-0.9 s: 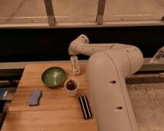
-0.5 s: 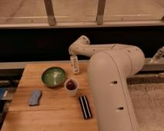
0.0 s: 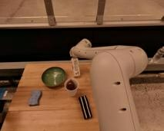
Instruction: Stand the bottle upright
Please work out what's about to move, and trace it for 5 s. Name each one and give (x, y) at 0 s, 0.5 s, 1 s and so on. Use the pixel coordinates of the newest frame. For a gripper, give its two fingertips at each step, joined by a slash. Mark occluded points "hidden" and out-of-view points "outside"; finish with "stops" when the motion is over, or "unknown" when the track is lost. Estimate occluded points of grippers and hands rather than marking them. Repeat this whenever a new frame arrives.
clear plastic bottle: (75, 66) (74, 63) (73, 62) (74, 64) (74, 63) (73, 62) (74, 63) (74, 64) (73, 63) (73, 61) (74, 62)
robot's right gripper: (72, 55)/(73, 55) (71, 54)/(72, 54) (69, 52)/(70, 52) (71, 53)/(72, 53) (71, 53)/(72, 53) (70, 51)/(71, 51) (71, 53)/(72, 52) (70, 54)/(73, 53) (67, 53)/(76, 52) (70, 52)/(72, 51) (69, 53)/(74, 52)

